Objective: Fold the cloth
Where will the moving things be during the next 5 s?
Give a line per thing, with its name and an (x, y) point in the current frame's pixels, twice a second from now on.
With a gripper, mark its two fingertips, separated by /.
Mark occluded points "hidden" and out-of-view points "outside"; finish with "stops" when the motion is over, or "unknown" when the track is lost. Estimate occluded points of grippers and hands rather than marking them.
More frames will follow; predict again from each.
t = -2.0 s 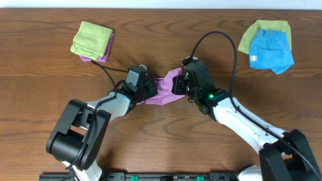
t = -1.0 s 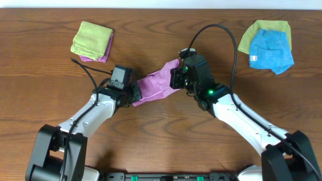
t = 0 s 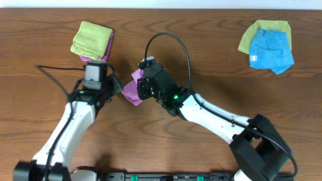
purple cloth: (140, 87) (138, 88) (138, 88) (139, 88) (139, 88) (139, 88) (139, 88) (144, 86) (150, 81) (146, 55) (126, 27)
robot's left gripper: (114, 83)/(115, 83) (111, 83)/(111, 82) (103, 82)/(104, 81) (92, 93)/(111, 81) (101, 96)/(118, 84) (110, 101)/(125, 88) (116, 105)/(129, 92) (129, 101)/(142, 88) (143, 87)/(143, 87) (144, 59)/(144, 58) (116, 26)/(116, 25)
robot's right gripper: (138, 81)/(138, 81) (128, 87)/(133, 85) (118, 98)/(130, 92) (126, 84)/(148, 75) (165, 102)/(188, 91) (194, 131)/(218, 124) (198, 130)/(222, 124) stops

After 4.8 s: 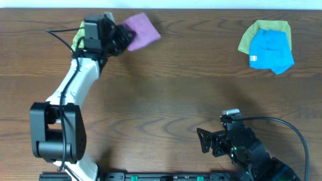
purple cloth: (140, 32) (105, 19) (98, 28) (98, 34) (97, 37) (96, 37) (96, 37) (94, 39) stops
robot's left gripper: (131, 33)/(131, 33) (100, 24)/(100, 24) (96, 31)/(96, 31) (94, 42)/(95, 40) (81, 53)/(90, 36) (71, 35)/(72, 34) (84, 30)/(84, 30) (82, 41)/(82, 40) (79, 42)/(85, 35) (63, 42)/(83, 29) (60, 54)/(82, 41)

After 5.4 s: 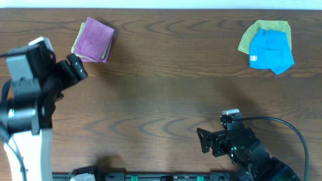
robot's left gripper: (54, 74)/(80, 63) (52, 106)/(82, 96) (61, 115)/(89, 108) (75, 122)/(102, 121) (79, 126)/(105, 126) stops
robot's right gripper: (198, 130)/(222, 125) (198, 130)/(222, 125) (198, 130)/(222, 125) (198, 130)/(222, 125) (198, 130)/(222, 125) (198, 130)/(222, 125) (198, 130)/(222, 125) (200, 128)/(224, 124) (223, 120)/(250, 119) (227, 126)/(254, 125) (227, 128)/(254, 127)

